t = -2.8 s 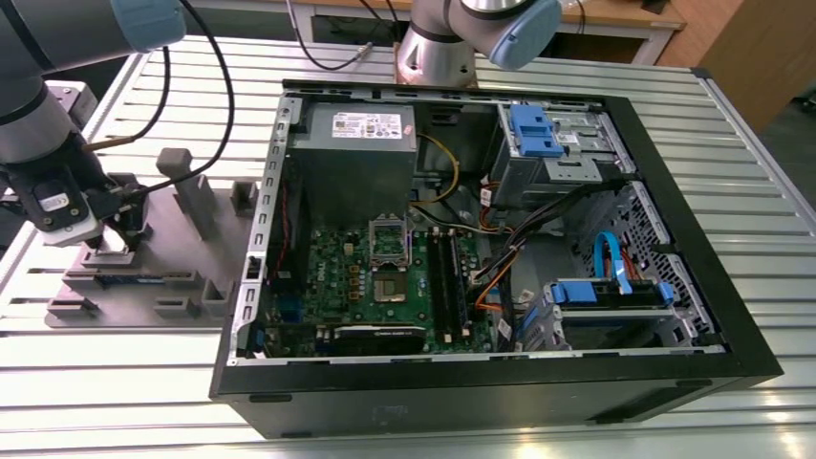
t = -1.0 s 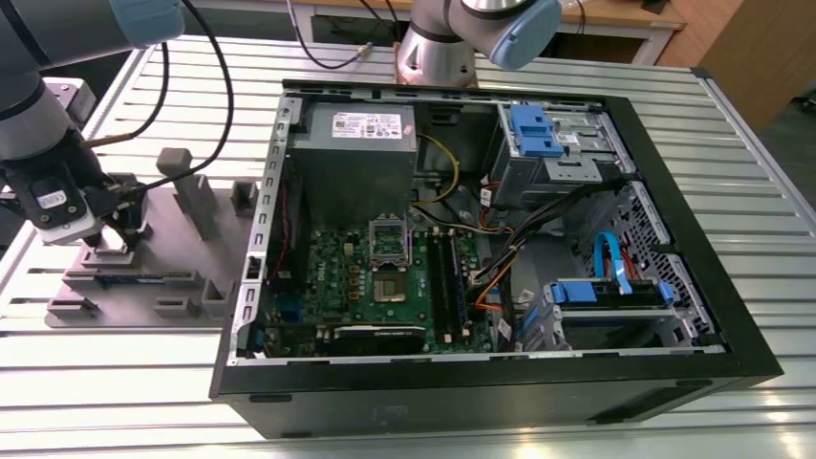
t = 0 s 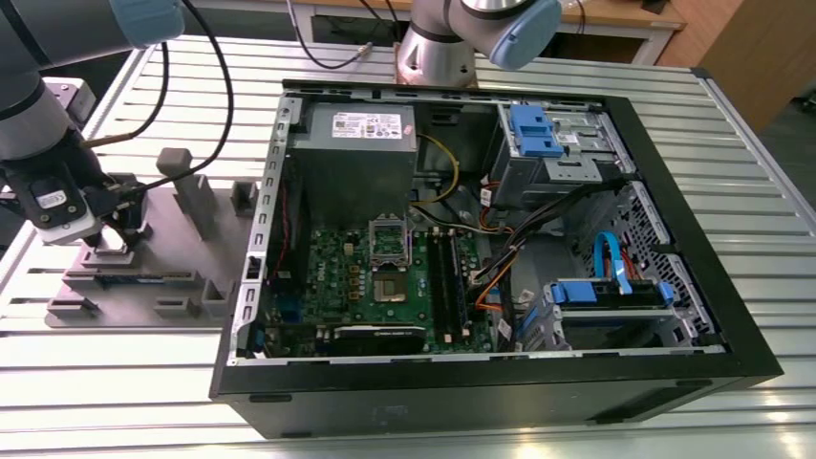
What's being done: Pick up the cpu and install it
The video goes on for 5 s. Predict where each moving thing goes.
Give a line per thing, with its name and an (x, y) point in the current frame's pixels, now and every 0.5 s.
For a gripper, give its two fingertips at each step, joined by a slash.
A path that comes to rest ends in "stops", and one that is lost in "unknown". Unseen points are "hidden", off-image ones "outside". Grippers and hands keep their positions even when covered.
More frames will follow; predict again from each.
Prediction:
square silver CPU chip: (111, 251) (109, 248) (105, 244) (99, 238) (99, 238) (98, 237) (97, 236) (95, 234) (92, 231) (90, 229) (88, 227)
gripper: (138, 251)/(105, 252) (137, 250)/(104, 251) (133, 245)/(100, 246) (129, 241)/(96, 242) (128, 240)/(94, 240) (128, 240)/(94, 240) (127, 239)/(93, 239) (125, 236)/(91, 237) (123, 234)/(89, 235) (121, 231)/(86, 232) (119, 229)/(84, 230)

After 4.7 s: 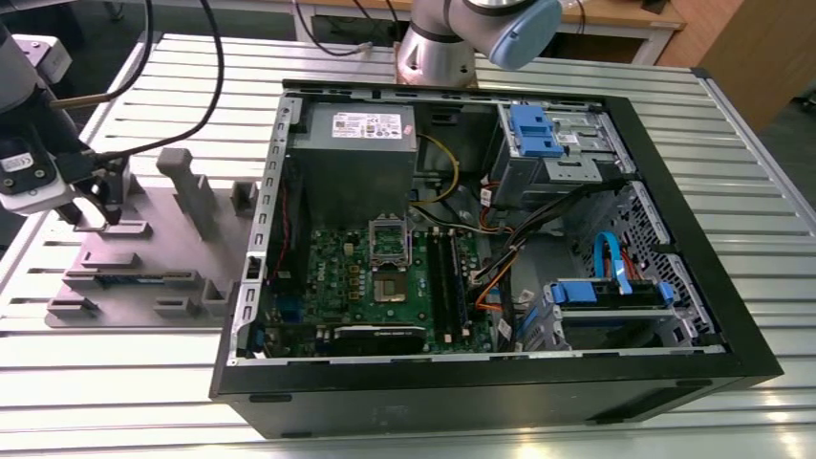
square silver CPU chip: (89, 228) (87, 225) (84, 222) (81, 219) (78, 215) (73, 209) (68, 203) (60, 195) (55, 189) (49, 182) (43, 176)
gripper: (120, 230)/(85, 231) (119, 228)/(83, 229) (116, 225)/(80, 226) (112, 221)/(76, 222) (109, 217)/(73, 218) (105, 212)/(68, 213) (100, 206)/(62, 206) (94, 199)/(55, 200) (89, 194)/(50, 194) (84, 188)/(44, 188) (79, 181)/(38, 182)

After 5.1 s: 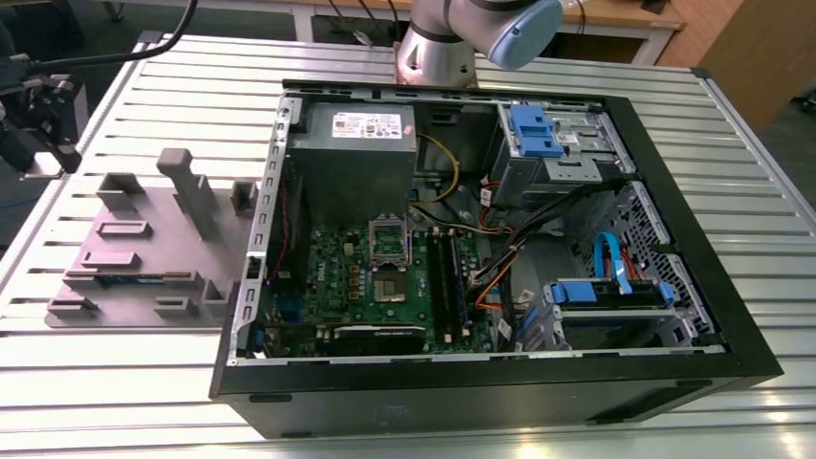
square silver CPU chip: (42, 175) (38, 170) (36, 167) (34, 166) (32, 163) (30, 161) (28, 159) (27, 158) (24, 154) (16, 145) (9, 138)
gripper: (78, 180)/(36, 180) (73, 175)/(31, 175) (71, 173)/(29, 173) (70, 171)/(28, 171) (69, 170)/(27, 170) (66, 166)/(23, 166) (65, 165)/(22, 165) (65, 165)/(21, 165) (61, 160)/(17, 160) (53, 151)/(8, 151) (46, 142)/outside

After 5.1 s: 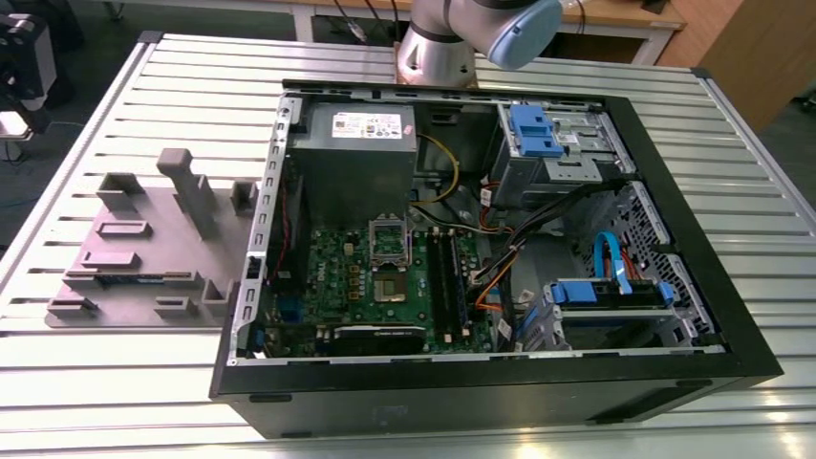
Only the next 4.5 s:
square silver CPU chip: (8, 136) (7, 136) (9, 135) (15, 135) (22, 135) (31, 136) (42, 136) (53, 137) (63, 138) (71, 139)
gripper: (45, 142)/outside (45, 141)/outside (45, 141)/outside (49, 141)/(3, 141) (58, 141)/(12, 141) (68, 141)/(22, 141) (79, 142)/(33, 142) (89, 142)/(44, 142) (100, 143)/(55, 143) (108, 143)/(63, 143)

